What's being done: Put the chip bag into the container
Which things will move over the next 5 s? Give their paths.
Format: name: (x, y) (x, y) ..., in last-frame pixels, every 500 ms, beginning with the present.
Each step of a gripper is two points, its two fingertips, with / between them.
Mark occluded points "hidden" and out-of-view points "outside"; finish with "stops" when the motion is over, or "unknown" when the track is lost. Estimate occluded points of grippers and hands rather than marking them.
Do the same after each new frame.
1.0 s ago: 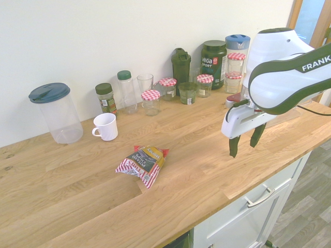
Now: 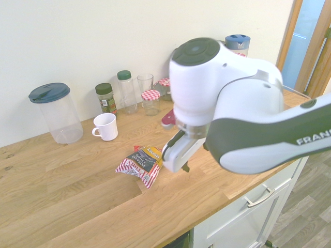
red and white striped chip bag: (143, 164) hidden hidden hidden hidden hidden hidden hidden (200, 90) (245, 79) (258, 82)
robot gripper: (187, 172)/(207, 151) (160, 179)/(180, 156) (132, 187)/(153, 162) (133, 182)/(154, 158) (140, 180)/(158, 158) (145, 176)/(158, 159) (150, 171)/(159, 161) (166, 147)/(172, 140) (214, 100)/(219, 95) (258, 88)/(262, 84) (268, 90)/(272, 86)

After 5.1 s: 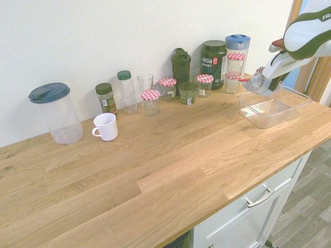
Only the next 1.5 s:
red and white striped chip bag: (262, 83) (263, 91) (266, 97) (267, 100)
robot gripper: (271, 90)/(275, 87) (273, 99)/(277, 95) (278, 105)/(282, 101) (280, 109)/(291, 100)

